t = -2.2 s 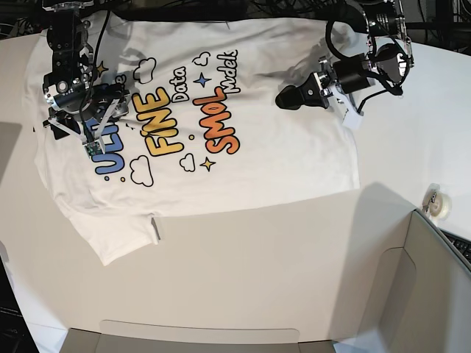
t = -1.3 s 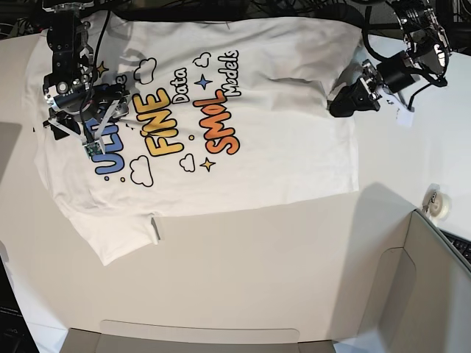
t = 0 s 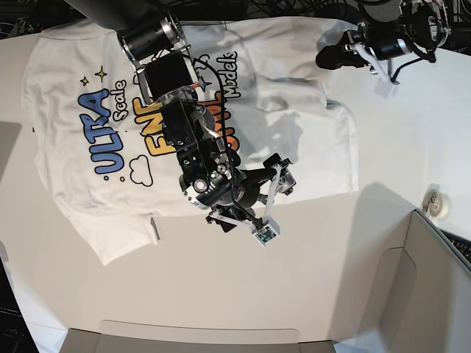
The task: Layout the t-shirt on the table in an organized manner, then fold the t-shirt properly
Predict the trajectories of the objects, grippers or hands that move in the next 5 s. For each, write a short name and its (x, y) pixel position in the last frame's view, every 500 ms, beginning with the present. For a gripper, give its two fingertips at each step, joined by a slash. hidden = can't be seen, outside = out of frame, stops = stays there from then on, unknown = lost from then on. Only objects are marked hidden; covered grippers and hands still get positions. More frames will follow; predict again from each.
white printed t-shirt: (186, 124) (186, 124) (186, 124) (187, 124) (184, 127) (185, 129) (188, 130) (188, 130) (188, 130) (188, 132) (199, 144)
robot's left gripper: (323, 59)/(321, 59) (295, 42)/(294, 41) (307, 40)/(306, 40) (276, 19)/(275, 19) (278, 18)/(277, 17) (300, 20)/(299, 20) (347, 105)/(347, 105) (333, 128)/(330, 128) (316, 167)/(313, 167) (311, 167)/(308, 167) (338, 188)/(335, 188)
robot's right gripper: (283, 183)/(251, 204) (282, 175)/(277, 179) (288, 164)/(284, 169) (311, 147)/(309, 152) (285, 187)/(282, 191) (290, 193)/(287, 197) (359, 210)/(354, 216) (151, 209)/(145, 210) (101, 175)/(100, 175) (77, 154)/(77, 154) (106, 195)/(106, 195)

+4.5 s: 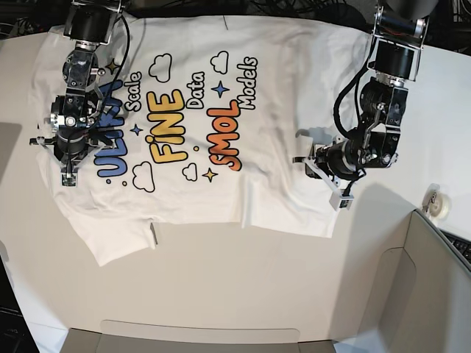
white printed t-shirt: (188, 132) (199, 144) (211, 156) (220, 166) stops
robot's left gripper: (311, 167)/(308, 167) (338, 188)/(335, 188) (349, 205)/(346, 206) (369, 238)/(359, 240) (417, 131)/(406, 139) (403, 61)/(396, 71) (389, 71)/(384, 82) (368, 77)/(363, 85) (367, 74)/(367, 74) (370, 73)/(369, 74) (370, 77)/(370, 77)
robot's right gripper: (77, 154)/(77, 154) (106, 195)/(106, 195) (120, 213)/(120, 213) (111, 237)/(110, 237) (58, 148)/(45, 142) (27, 93)/(17, 85) (24, 91)/(14, 84) (24, 91)/(14, 83) (53, 101)/(44, 94) (65, 112)/(56, 99) (88, 118)/(78, 107)

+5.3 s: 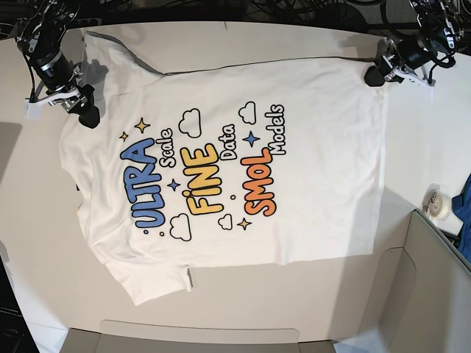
white printed t-shirt: (222, 167) (222, 167) (219, 171) (217, 200) (216, 208) (217, 203) (215, 189) (208, 173) (204, 177) (206, 192) (204, 194)
robot's left gripper: (370, 77)/(370, 77) (370, 77)/(370, 77) (369, 96)/(369, 96) (392, 148)/(392, 149) (380, 174)/(379, 174) (379, 170)/(378, 170) (373, 131)/(372, 131) (384, 116)/(383, 117) (387, 116)/(387, 116) (360, 163)/(360, 163) (365, 160)/(365, 160)
robot's right gripper: (103, 116)/(92, 106) (104, 102)/(101, 99) (93, 117)/(92, 116) (75, 169)/(73, 169) (90, 179)/(88, 179) (88, 173)/(86, 172) (80, 131)/(77, 131) (70, 101)/(67, 101) (58, 101)/(56, 101) (78, 148)/(76, 147) (82, 157)/(80, 156)

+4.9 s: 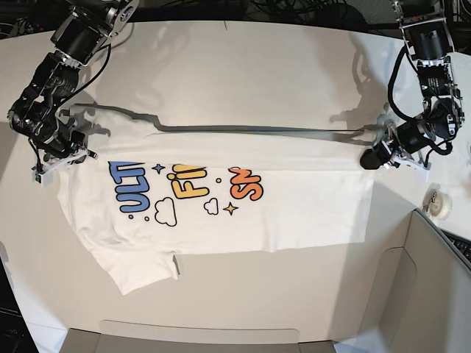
robot's left gripper: (365, 163)/(365, 163) (368, 160)/(368, 160) (369, 157)/(369, 157) (370, 145)/(362, 156) (370, 156)/(365, 167) (369, 149)/(364, 160) (369, 150)/(364, 161) (370, 150)/(364, 161) (369, 150)/(364, 161) (368, 144)/(362, 155) (368, 144)/(362, 155)
robot's right gripper: (87, 155)/(86, 154) (70, 170)/(68, 169) (83, 168)/(82, 167) (89, 176)/(68, 164) (90, 158)/(71, 149) (98, 139)/(81, 129) (108, 121)/(89, 113) (121, 135)/(120, 135) (148, 202)/(147, 202) (161, 197)/(152, 190) (102, 206)/(81, 194)

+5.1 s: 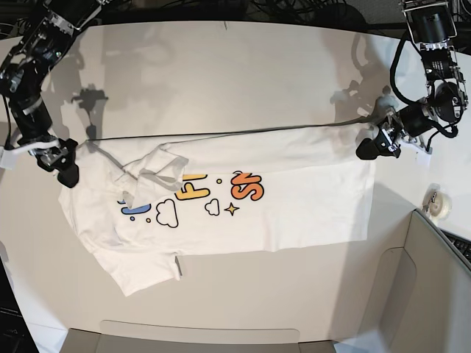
white printed t-shirt: (209, 197) (209, 197) (209, 197) (209, 197) (209, 197) (209, 198) (207, 163) (205, 127) (205, 112) stops
robot's left gripper: (368, 143)/(362, 154) (366, 139)/(359, 149) (370, 137)/(364, 147) (379, 113)/(377, 127) (359, 127)/(358, 144) (354, 134)/(355, 145) (361, 127)/(361, 128) (376, 74)/(375, 76) (381, 61)/(381, 62) (382, 53)/(378, 61) (404, 53)/(401, 63)
robot's right gripper: (83, 186)/(64, 172) (74, 163)/(69, 143) (82, 172)/(81, 166) (84, 167)/(84, 166) (85, 166)/(84, 165) (87, 164)/(86, 163) (86, 141)/(86, 140) (61, 82)/(60, 81) (60, 65)/(59, 64) (56, 70)/(52, 63) (44, 86)/(39, 77)

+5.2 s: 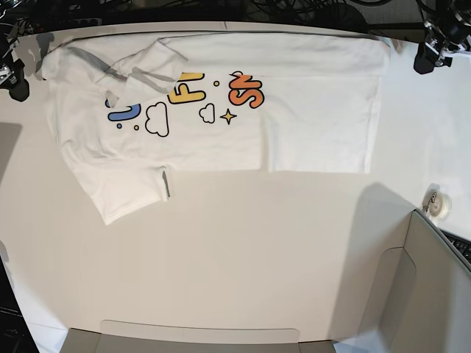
robot's left gripper: (422, 61)/(419, 70) (368, 85)/(368, 85) (236, 50)/(234, 49) (180, 56)/(179, 55) (130, 57)/(129, 55) (130, 61)/(129, 59) (145, 100)/(144, 98) (218, 165)/(216, 165) (307, 172)/(288, 172) (384, 163)/(365, 166) (415, 151)/(406, 162)
robot's right gripper: (30, 96)/(25, 87) (28, 111)/(19, 104) (29, 110)/(20, 103) (31, 107)/(22, 100) (36, 106)/(26, 99) (35, 106)/(26, 99) (36, 106)/(26, 99) (34, 107)/(24, 99) (34, 116)/(24, 107) (41, 152)/(29, 144) (47, 165)/(34, 156)

